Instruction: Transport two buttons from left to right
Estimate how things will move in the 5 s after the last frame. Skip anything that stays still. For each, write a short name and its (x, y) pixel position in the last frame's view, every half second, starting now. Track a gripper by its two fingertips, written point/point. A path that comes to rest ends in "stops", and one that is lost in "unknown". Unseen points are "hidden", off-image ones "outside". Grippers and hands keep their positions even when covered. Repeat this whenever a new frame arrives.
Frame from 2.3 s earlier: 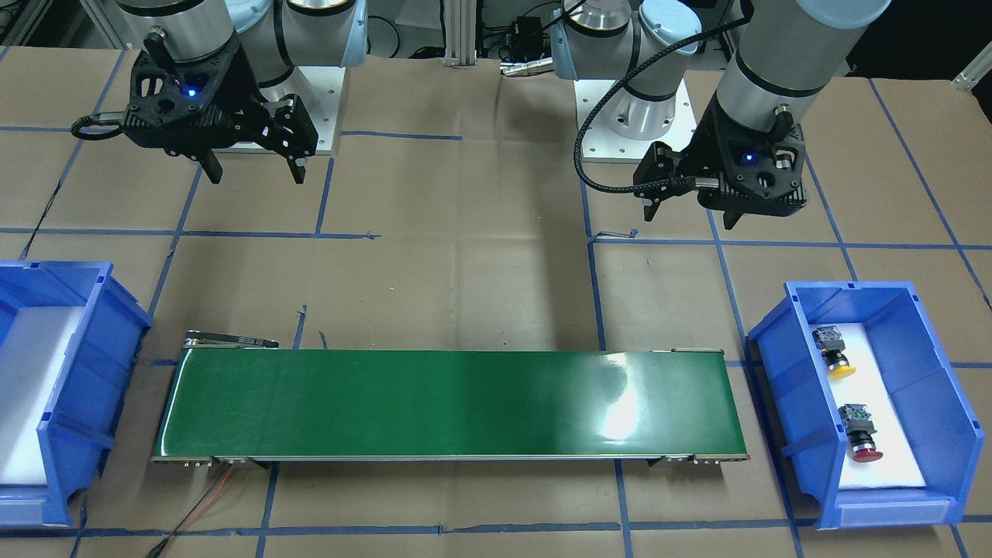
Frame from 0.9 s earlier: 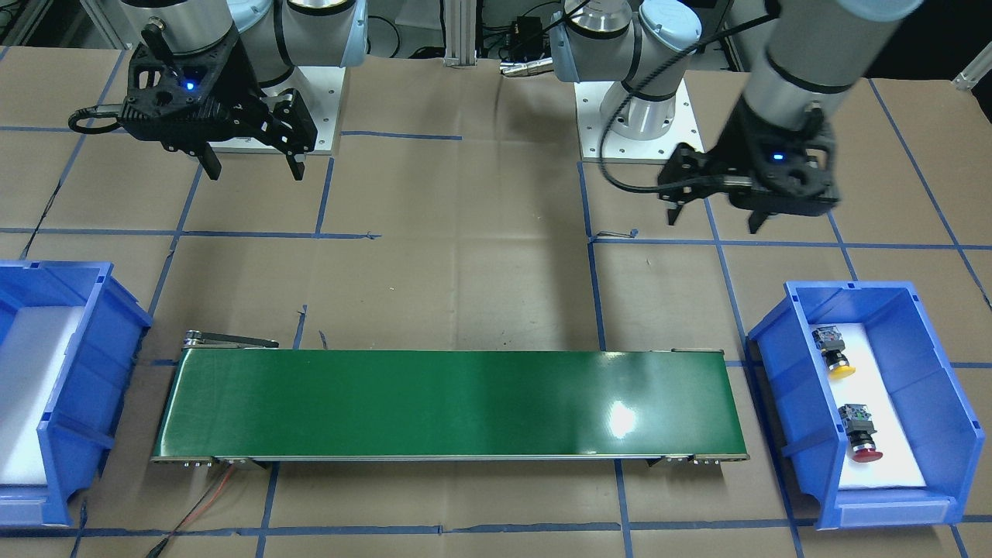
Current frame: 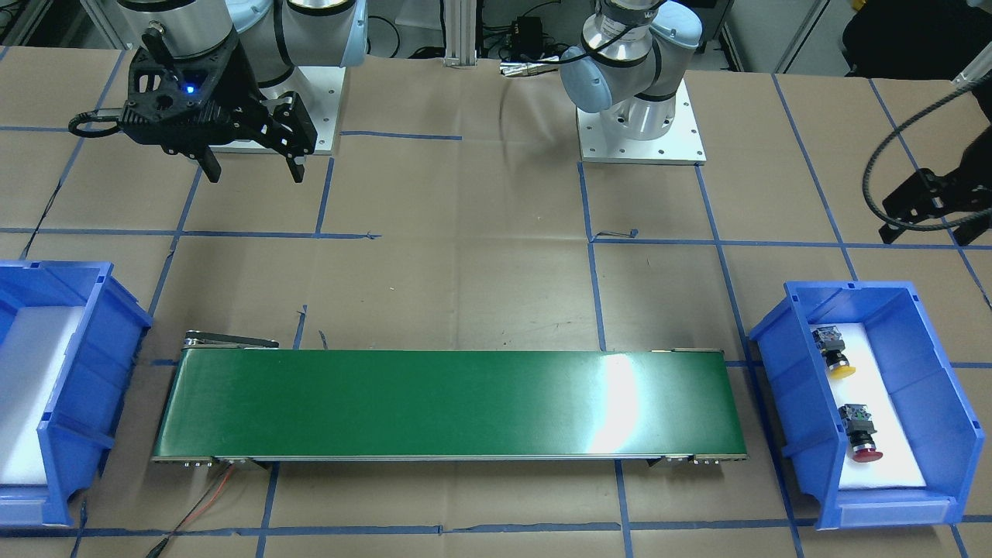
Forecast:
yellow push button: (832, 352) (832, 352) (832, 352) (834, 352) (837, 351) (841, 351) (859, 346) (895, 335) (917, 328) (825, 351) (734, 374)
robot's left gripper: (951, 242)/(883, 240) (951, 286)/(888, 282) (920, 331)/(862, 328) (873, 350)/(819, 348) (850, 347)/(800, 345) (843, 349)/(812, 349) (861, 344)/(838, 344) (927, 312)/(901, 312) (917, 322)/(889, 320) (801, 342)/(771, 339) (697, 355)/(669, 352)

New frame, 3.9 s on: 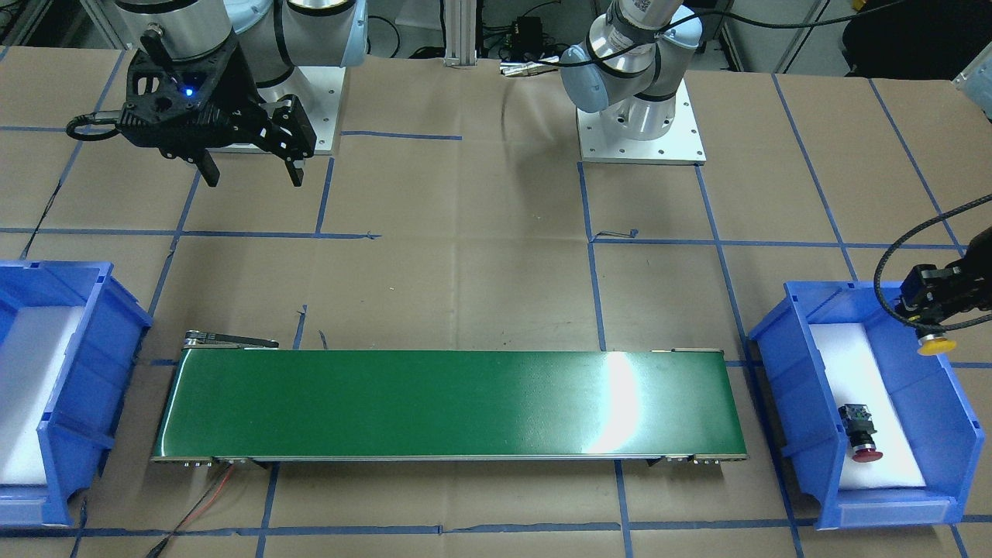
yellow push button: (927, 325) (836, 348) (744, 371) (659, 392) (644, 394) (628, 395) (613, 397) (598, 397) (583, 397) (568, 397) (554, 397)
robot's left gripper: (924, 319)/(896, 317) (819, 341)/(789, 338) (704, 351)/(675, 348) (668, 384)/(642, 382) (666, 387)/(627, 388) (692, 373)/(628, 376) (717, 332)/(648, 333) (819, 339)/(749, 341) (911, 342)/(844, 343) (940, 361)/(878, 362) (920, 392)/(860, 392)
robot's right gripper: (297, 183)/(221, 183) (296, 184)/(219, 184) (298, 185)/(222, 185) (299, 185)/(223, 185) (300, 185)/(224, 185) (299, 186)/(223, 186) (300, 205)/(224, 206) (299, 277)/(222, 278) (308, 321)/(234, 322) (318, 359)/(248, 360) (319, 359)/(248, 360)

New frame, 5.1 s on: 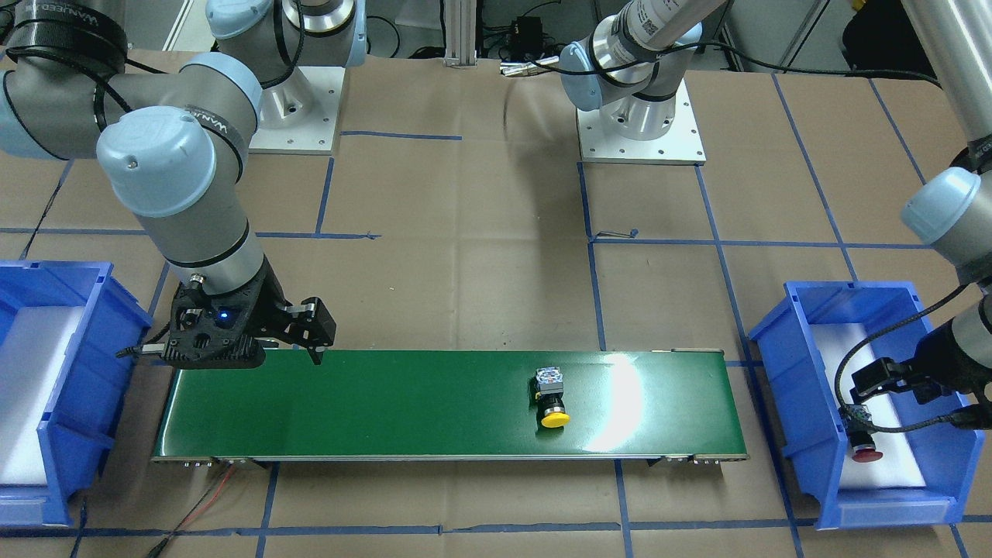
yellow push button: (550, 397) (536, 397) (522, 397) (507, 397) (493, 397) (478, 397) (462, 397) (446, 397) (430, 397) (413, 397) (399, 397)
red push button: (859, 432) (863, 430) (867, 427) (871, 422) (876, 392) (881, 361) (803, 350) (744, 361) (719, 382) (694, 403) (693, 405)
robot's left gripper: (915, 399)/(856, 398) (885, 422)/(831, 421) (867, 428)/(840, 428) (877, 415)/(853, 415) (903, 374)/(877, 373) (902, 347)/(874, 346) (810, 337)/(781, 337) (725, 337)/(697, 337) (706, 358)/(678, 358) (699, 393)/(673, 394) (702, 394)/(676, 395)
robot's right gripper: (318, 358)/(248, 359) (316, 355)/(246, 356) (317, 355)/(246, 356) (318, 354)/(247, 356) (318, 354)/(247, 356) (318, 354)/(248, 355) (326, 353)/(255, 355) (330, 352)/(259, 355) (334, 355)/(264, 358) (344, 367)/(278, 370) (357, 379)/(293, 379)

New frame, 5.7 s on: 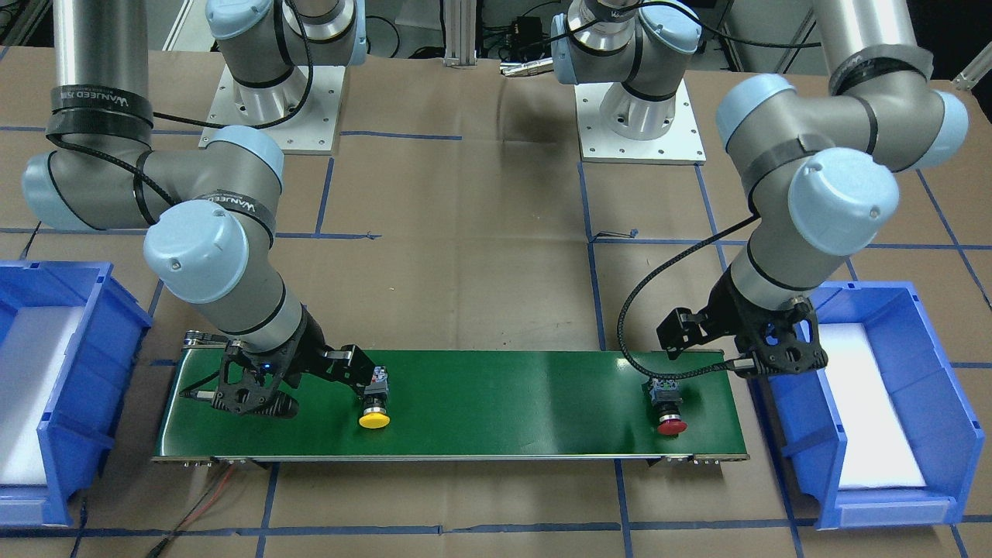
yellow push button: (374, 397) (357, 398) (338, 400) (319, 402) (299, 404) hidden hidden hidden (11, 352) (19, 350) (34, 346)
red push button: (667, 406) (650, 405) (633, 405) (616, 405) (600, 405) (584, 405) (569, 405) (553, 405) (536, 405) (519, 405) (502, 405)
robot's left gripper: (733, 346)/(671, 352) (722, 250)/(657, 254) (720, 193)/(655, 199) (718, 200)/(650, 205) (715, 208)/(646, 212) (718, 218)/(648, 223) stops
robot's right gripper: (362, 387)/(303, 381) (365, 388)/(306, 382) (366, 390)/(308, 383) (358, 391)/(313, 386) (329, 390)/(302, 389) (243, 395)/(211, 394) (45, 364)/(10, 364) outside (19, 345)/outside (58, 345)/(29, 346) (76, 338)/(48, 339)

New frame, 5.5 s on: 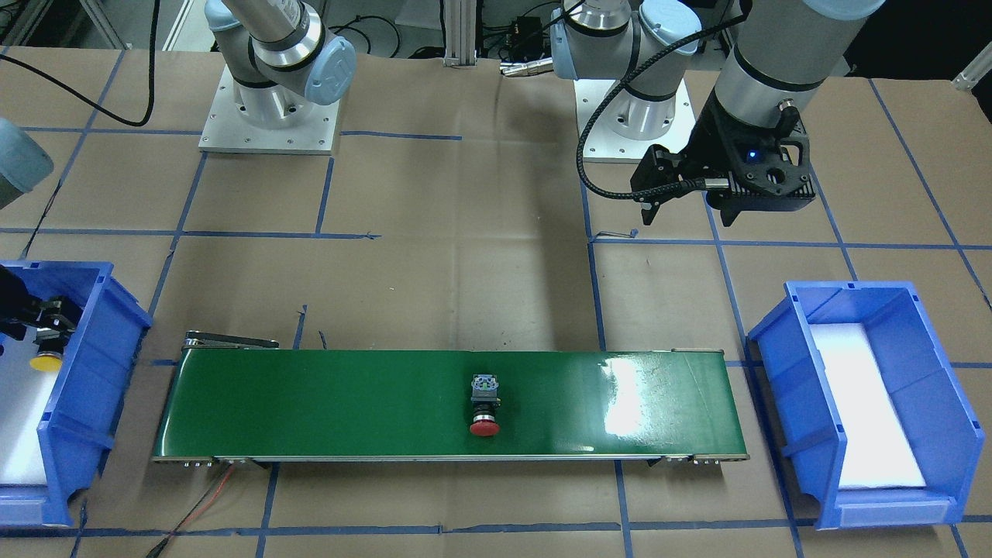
red push button: (484, 405) (467, 405) (451, 405) (434, 405) (416, 405) (399, 405) (382, 406) (355, 407) (321, 409) (286, 412) (154, 391)
robot's right gripper: (75, 336)/(29, 337) (39, 351)/outside (17, 348)/outside (210, 351)/(124, 342) (378, 345)/(301, 345) (390, 357)/(320, 358) (395, 376)/(331, 376) (401, 386)/(339, 386) (388, 391)/(340, 391) (337, 400)/(309, 400) (194, 377)/(161, 376)

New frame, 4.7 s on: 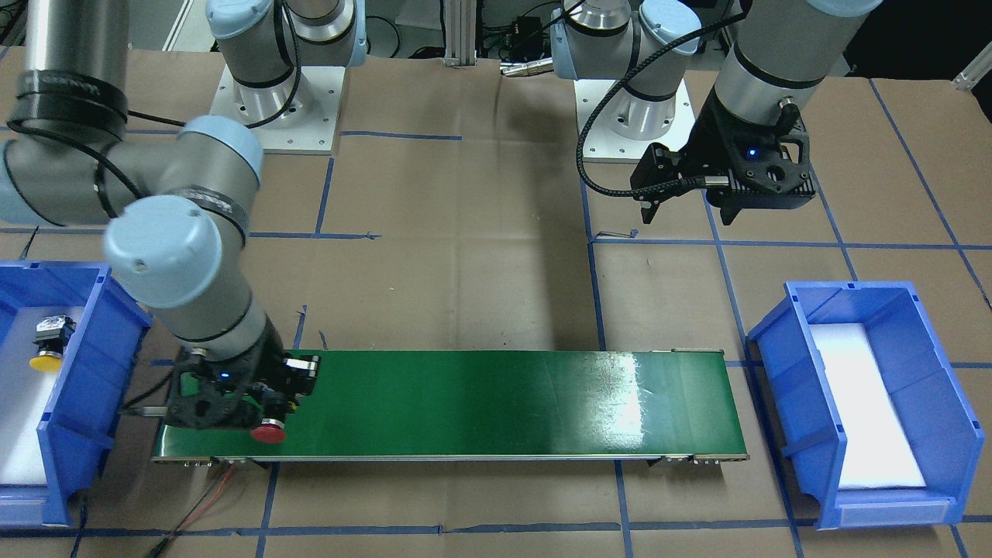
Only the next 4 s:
red push button: (274, 412) (113, 384) hidden hidden (8, 425) (15, 427) stops
robot's right gripper: (303, 398)/(273, 397) (128, 366)/(94, 365) outside (6, 398)/outside (44, 415)/(16, 417) (43, 421)/outside (15, 417)/outside outside (145, 233)/(67, 218)

